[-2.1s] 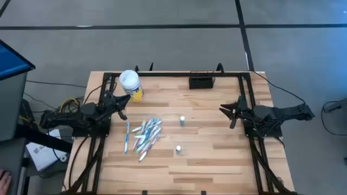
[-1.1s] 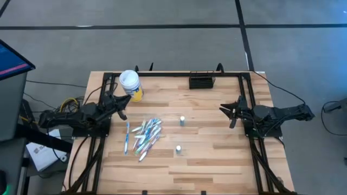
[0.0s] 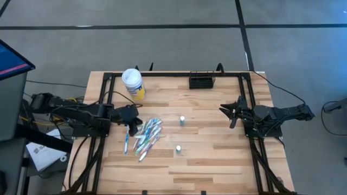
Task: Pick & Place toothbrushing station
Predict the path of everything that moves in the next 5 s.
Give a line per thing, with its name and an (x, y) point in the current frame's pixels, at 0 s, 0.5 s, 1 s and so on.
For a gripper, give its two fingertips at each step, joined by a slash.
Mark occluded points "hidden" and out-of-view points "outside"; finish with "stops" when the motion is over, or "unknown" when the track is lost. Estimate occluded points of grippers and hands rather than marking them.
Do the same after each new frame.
pink and white toothbrush: (139, 135) (139, 135) (140, 135) (140, 135) (140, 133) (144, 124) (150, 119) (159, 111) (169, 104) (174, 101) (175, 99)
robot's left gripper: (142, 122)/(142, 123) (140, 121)/(142, 125) (141, 123)/(143, 127) (143, 126)/(143, 127) (145, 124)/(145, 124) (147, 117)/(147, 117) (153, 112)/(153, 112) (160, 106)/(160, 106) (170, 99)/(170, 99) (176, 96)/(176, 96) (176, 94)/(176, 94)
robot's right gripper: (220, 108)/(221, 105) (220, 108)/(221, 105) (220, 108)/(221, 105) (220, 108)/(221, 105) (220, 108)/(221, 105) (221, 105)/(222, 102) (219, 105)/(220, 102) (209, 102)/(210, 98) (191, 98)/(192, 95) (182, 100)/(182, 96) (181, 101)/(182, 97)

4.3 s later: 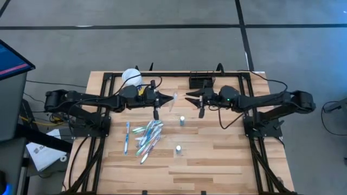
pink and white toothbrush: (173, 102) (175, 100) (177, 98) (179, 99) (183, 99) (184, 97) (189, 84) (197, 73) (206, 67) (212, 65) (214, 65)
robot's left gripper: (174, 97)/(174, 97) (176, 95)/(176, 95) (177, 94)/(177, 94) (180, 96)/(180, 96) (183, 95)/(183, 95) (181, 92)/(182, 93) (170, 94)/(171, 95) (167, 97)/(167, 98) stops
robot's right gripper: (185, 98)/(186, 94) (181, 101)/(182, 97) (181, 100)/(182, 96) (181, 100)/(182, 96) (182, 99)/(182, 97) (182, 96)/(182, 96) (186, 84)/(186, 84) (194, 71)/(194, 71) (206, 62)/(206, 62) (211, 60)/(211, 60) (214, 61)/(214, 61)

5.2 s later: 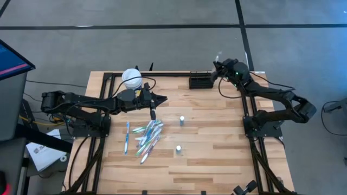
pink and white toothbrush: (215, 66) (213, 67) (211, 69) (210, 71) (210, 72) (213, 72) stops
robot's right gripper: (214, 62)/(214, 62) (211, 64)/(211, 63) (208, 67)/(208, 67) (209, 70)/(211, 69) (210, 69)/(214, 66) (212, 68)/(217, 64) (204, 84)/(207, 80) (192, 109)/(193, 104) (186, 116)/(187, 111) (182, 121)/(182, 114) (181, 121)/(182, 115)

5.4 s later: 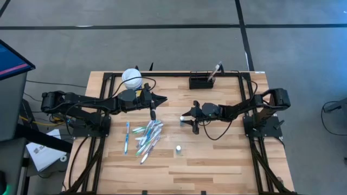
small blue toothpaste with white cap: (182, 121) (182, 121) (182, 121) (182, 121) (182, 120) (175, 121) stops
robot's right gripper: (181, 121)/(182, 116) (181, 121)/(182, 116) (181, 121)/(182, 116) (181, 120)/(182, 116) (182, 118)/(182, 116) (181, 117)/(181, 116) (178, 119)/(179, 115) (175, 123)/(176, 117) (171, 125)/(172, 119) (172, 122)/(173, 116) (173, 121)/(174, 114)

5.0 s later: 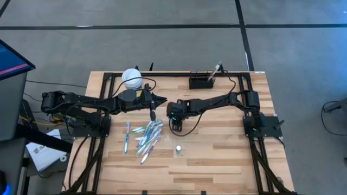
small blue toothpaste with white cap: (175, 121) (175, 121) (175, 121) (175, 121) hidden hidden hidden (188, 89) (195, 78) (199, 72) (202, 71)
robot's right gripper: (173, 121)/(174, 114) (173, 122)/(175, 115) (173, 123)/(174, 116) (173, 121)/(174, 118) (174, 120)/(175, 117) (174, 113)/(174, 110) (179, 102)/(180, 100) (187, 88)/(189, 86) (192, 78)/(194, 77) (195, 72)/(197, 70) (201, 70)/(203, 69)

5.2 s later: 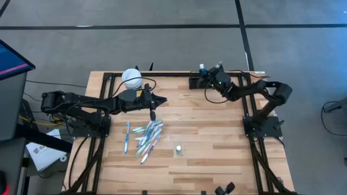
small blue toothpaste with white cap: (203, 71) (203, 70) (202, 70) (202, 69) (202, 70) (201, 73) (201, 78) (201, 80) hidden hidden hidden
robot's right gripper: (199, 70)/(201, 69) (198, 69)/(200, 69) (197, 70)/(199, 69) (197, 71)/(199, 70) (196, 71)/(199, 70) (196, 72)/(199, 71) (195, 73)/(200, 70) (195, 73)/(198, 71) (191, 77)/(194, 75) (194, 73)/(197, 71) (192, 74)/(195, 71)

